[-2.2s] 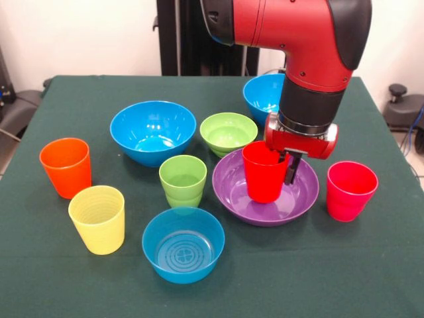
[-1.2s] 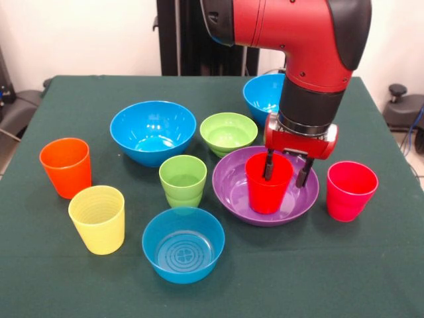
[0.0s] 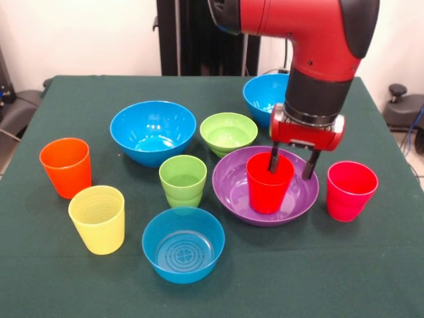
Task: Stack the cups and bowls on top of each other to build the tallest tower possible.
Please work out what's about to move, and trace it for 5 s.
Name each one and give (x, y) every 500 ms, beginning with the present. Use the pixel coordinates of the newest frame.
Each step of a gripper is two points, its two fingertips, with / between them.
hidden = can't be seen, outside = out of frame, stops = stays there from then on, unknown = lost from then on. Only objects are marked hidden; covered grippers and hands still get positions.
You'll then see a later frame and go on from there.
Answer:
gripper: (301, 180)/(276, 175) (308, 154)/(282, 148) (293, 110)/(266, 104) (245, 82)/(221, 75) (254, 74)/(232, 68) (265, 73)/(244, 69) (259, 81)/(238, 77) (257, 89)/(237, 86) stops

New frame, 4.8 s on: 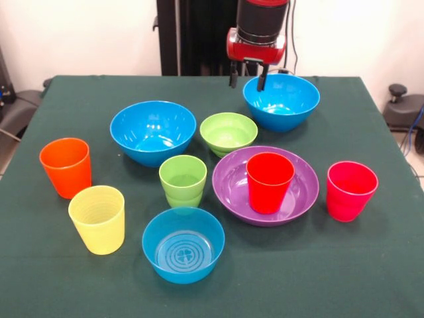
gripper: (258, 90)/(238, 87) (258, 90)/(238, 87) (258, 90)/(238, 87) (258, 90)/(238, 87) (259, 90)/(239, 87) (260, 88)/(240, 85) (263, 87)/(242, 84) (267, 86)/(246, 83) (270, 85)/(249, 82) (274, 85)/(253, 83) (276, 91)/(256, 89)

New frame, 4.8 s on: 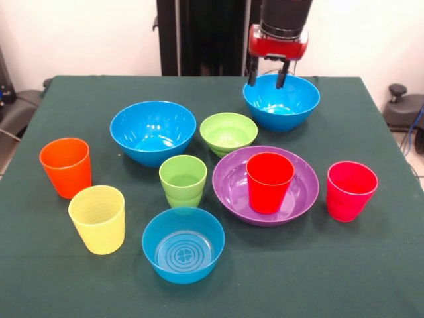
gripper: (277, 87)/(256, 85) (273, 99)/(254, 96) (271, 102)/(252, 100) (272, 103)/(253, 101) (273, 102)/(254, 100) (267, 102)/(247, 99) (257, 105)/(237, 102) (257, 112)/(238, 109) (257, 113)/(238, 111) (256, 113)/(238, 110) (253, 112)/(244, 111)

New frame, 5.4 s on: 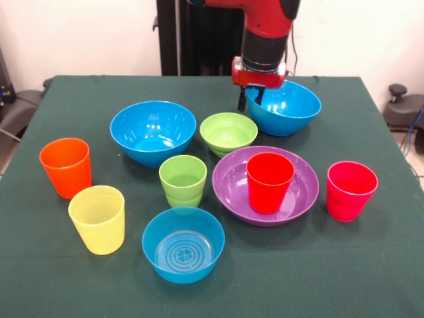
large blue bowl: (283, 107) (288, 106) (306, 84) (313, 69) (311, 72) (315, 76) (319, 80) (321, 82) (326, 80) (328, 78) (331, 80)
gripper: (253, 112)/(246, 111) (257, 105)/(255, 105) (276, 80)/(276, 80) (280, 66)/(280, 66) (278, 69)/(278, 69) (280, 72)/(280, 72) (281, 77)/(281, 77) (281, 79)/(281, 79) (286, 77)/(286, 77) stops

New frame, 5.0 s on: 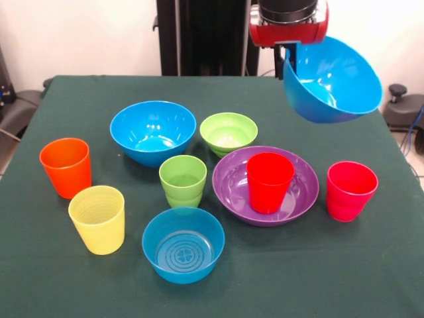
large blue bowl: (331, 80) (329, 93) (331, 111) (338, 123) (360, 103) (365, 61) (348, 57) (317, 69) (287, 87) (276, 107) (283, 123)
gripper: (288, 78)/(288, 78) (284, 89)/(284, 89) (285, 113)/(285, 113) (286, 128)/(286, 128) (308, 118)/(308, 118) (318, 67)/(318, 67) (302, 59)/(302, 59) (268, 73)/(268, 73) (241, 90)/(241, 90) (234, 110)/(234, 110) (241, 126)/(241, 126)

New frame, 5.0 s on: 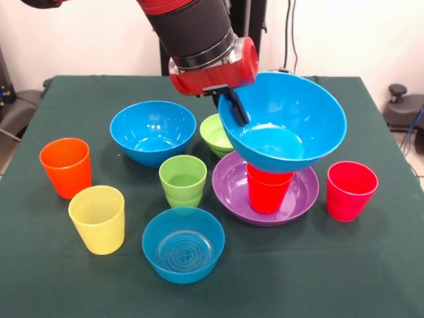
large blue bowl: (282, 123) (288, 122) (291, 123) (293, 130) (296, 145) (298, 142) (296, 130) (283, 137) (279, 140) (278, 144) (287, 144)
gripper: (239, 125)/(239, 125) (247, 126)/(247, 126) (249, 125)/(249, 125) (250, 133)/(250, 133) (254, 147)/(254, 147) (257, 147)/(257, 147) (258, 135)/(258, 135) (247, 140)/(247, 140) (242, 144)/(242, 144) (241, 147)/(241, 147) (248, 149)/(248, 149)

